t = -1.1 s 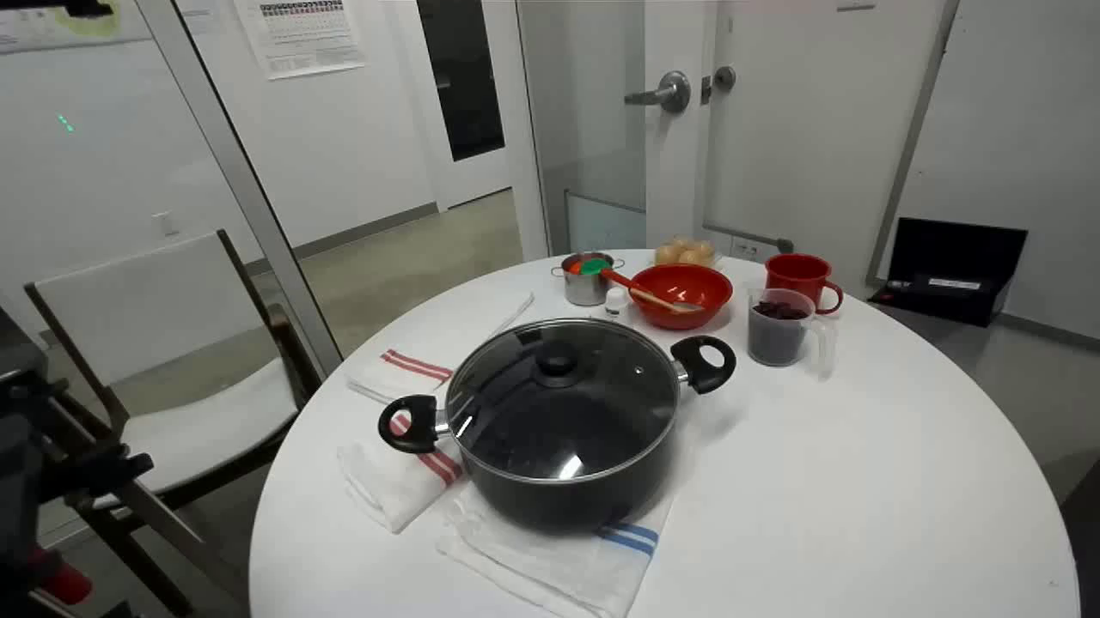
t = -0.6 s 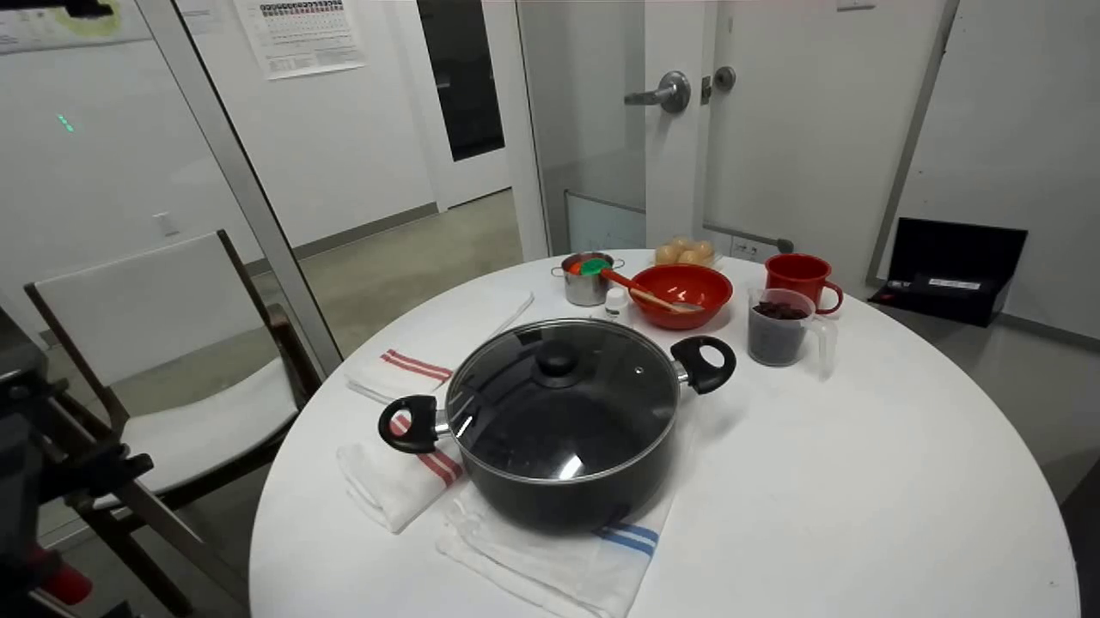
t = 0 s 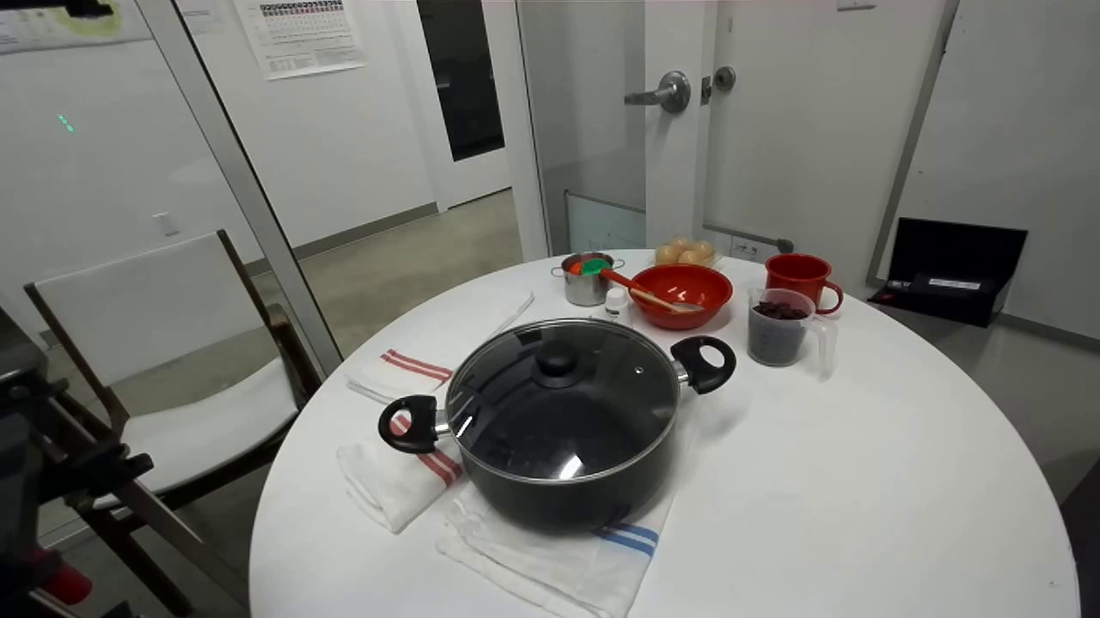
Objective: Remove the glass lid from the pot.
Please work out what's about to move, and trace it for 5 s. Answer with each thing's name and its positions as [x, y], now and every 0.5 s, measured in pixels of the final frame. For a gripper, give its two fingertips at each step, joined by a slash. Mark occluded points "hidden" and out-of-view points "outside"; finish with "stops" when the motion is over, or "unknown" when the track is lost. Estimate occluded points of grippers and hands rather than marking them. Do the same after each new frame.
gripper: outside outside outside [296, 8]/[270, 14] [383, 107]/[354, 99] [444, 193]/[420, 169] [482, 277]/[464, 239] [525, 314]/[512, 271] [549, 348]/[539, 304] [550, 390]/[543, 341] [553, 384]/[549, 354]

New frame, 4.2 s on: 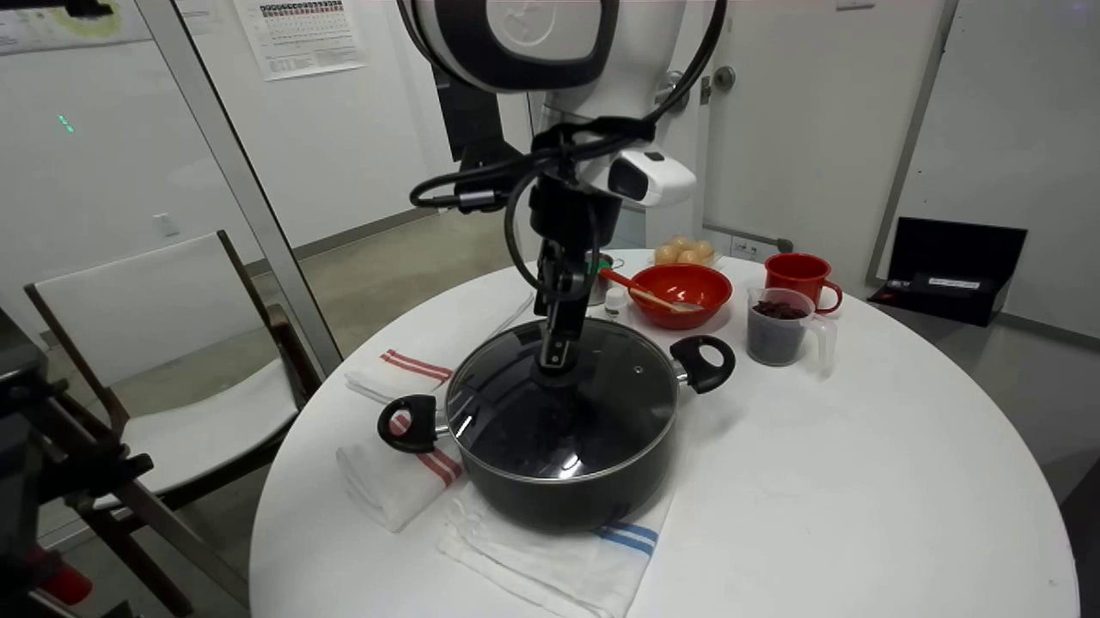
glass lid with black knob: [562, 398] [563, 396] [563, 395] [561, 383] [546, 331] [531, 280] [488, 224] [442, 193] [437, 218] [442, 258] [446, 297]
gripper: [550, 367]/[542, 321] [550, 396]/[545, 350] [554, 380]/[551, 353] [553, 378]/[549, 352] [543, 347]/[539, 321] [522, 269]/[514, 249] [481, 200]/[467, 191] [439, 166]/[420, 165] [428, 183]/[409, 184] [438, 235]/[417, 234] [451, 280]/[430, 277]

